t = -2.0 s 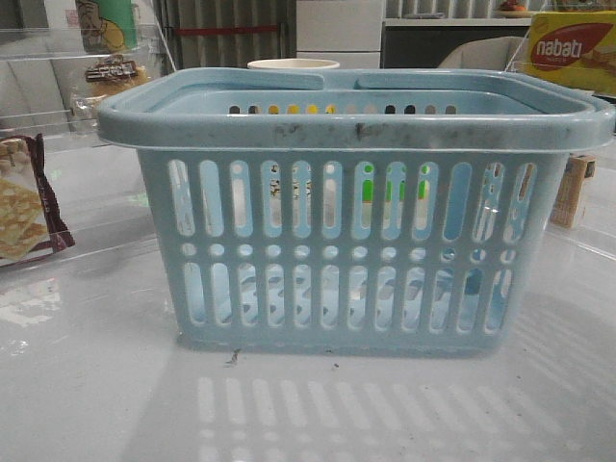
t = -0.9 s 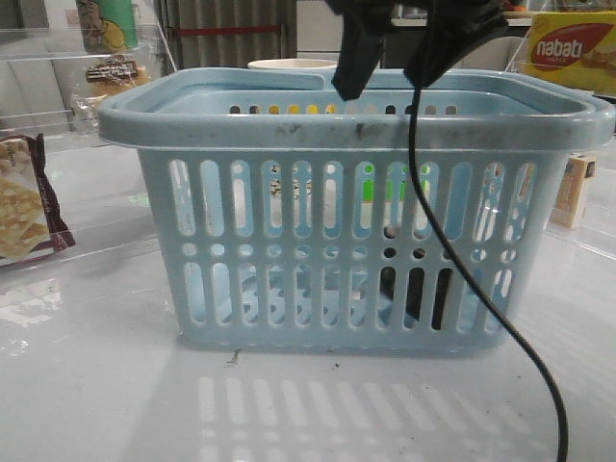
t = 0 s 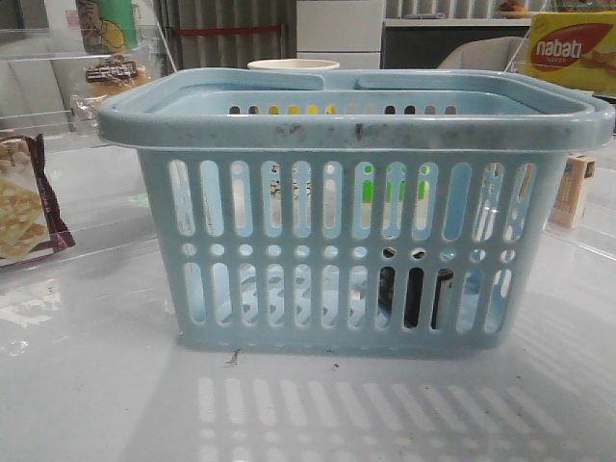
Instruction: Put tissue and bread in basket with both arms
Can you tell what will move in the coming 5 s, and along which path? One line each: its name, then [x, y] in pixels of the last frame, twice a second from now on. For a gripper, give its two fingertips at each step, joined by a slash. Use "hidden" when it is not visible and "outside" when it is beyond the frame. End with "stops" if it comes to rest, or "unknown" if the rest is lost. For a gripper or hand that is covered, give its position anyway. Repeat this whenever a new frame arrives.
bread in clear wrapper: [115, 89] [115, 89] [115, 89] [115, 89] [113, 85] [111, 76] [99, 4] [234, 9] [258, 95] [281, 182] [303, 265]
left gripper: outside outside [3, 10]/[78, 33] [38, 53]/[113, 68] [68, 75]/[130, 78] [90, 68]/[124, 56] outside outside outside outside outside

